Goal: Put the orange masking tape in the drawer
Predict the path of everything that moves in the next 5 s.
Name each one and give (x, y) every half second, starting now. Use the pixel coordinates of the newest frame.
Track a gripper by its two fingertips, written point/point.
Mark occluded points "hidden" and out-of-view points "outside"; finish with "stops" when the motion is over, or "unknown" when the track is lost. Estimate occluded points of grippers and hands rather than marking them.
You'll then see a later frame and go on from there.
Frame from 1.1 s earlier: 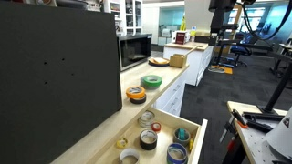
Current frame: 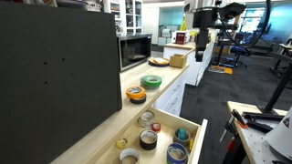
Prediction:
orange masking tape roll: (136, 92) (136, 92) (136, 92) (136, 92) (136, 92) (136, 92) (136, 92) (136, 92) (136, 85) (136, 79) (141, 77)
gripper: (197, 58)/(198, 61) (169, 71)/(172, 77) (153, 73)/(158, 81) (153, 72)/(157, 80) (148, 78)/(153, 86) (141, 85)/(147, 93) (137, 87)/(144, 95) (135, 91)/(140, 96) (137, 92)/(138, 94) (136, 84)/(137, 86) (143, 78)/(145, 80)

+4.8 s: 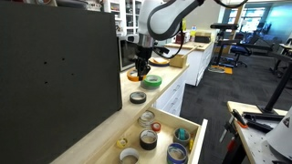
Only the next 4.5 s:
orange masking tape roll: (136, 75) (149, 80) (158, 89) (163, 99) (164, 111) (163, 119) (161, 121) (162, 124) (164, 127) (165, 129)
gripper: (139, 78)/(140, 80) (152, 83)/(154, 84) (163, 92)/(165, 94) (167, 102)/(170, 104) (169, 115)/(171, 117) (169, 123)/(172, 125) (165, 124)/(166, 126) (165, 123)/(172, 129) (164, 113)/(173, 123) (165, 98)/(173, 107)

